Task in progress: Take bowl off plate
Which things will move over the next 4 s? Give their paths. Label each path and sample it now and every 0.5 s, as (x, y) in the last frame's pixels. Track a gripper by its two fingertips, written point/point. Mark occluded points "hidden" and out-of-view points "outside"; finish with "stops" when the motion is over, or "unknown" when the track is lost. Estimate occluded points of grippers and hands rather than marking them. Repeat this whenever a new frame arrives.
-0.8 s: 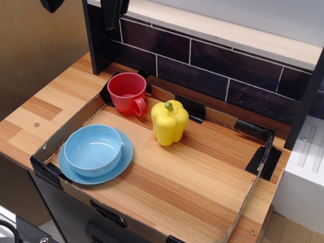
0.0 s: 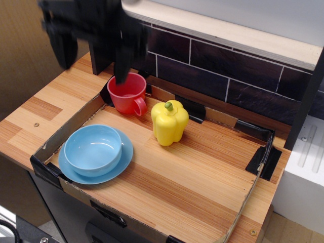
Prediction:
light blue bowl: (93, 150) (93, 150) (93, 150) (93, 150) (92, 145) (99, 141) (128, 150) (144, 169) (160, 187)
black robot gripper: (66, 69)/(120, 84) (83, 116)/(129, 128) (88, 140)/(131, 153) (104, 155)/(130, 164) (110, 152)/(126, 157) (121, 146)/(130, 148) (146, 145)/(163, 149) (146, 140)/(181, 148) (147, 135)/(198, 148)

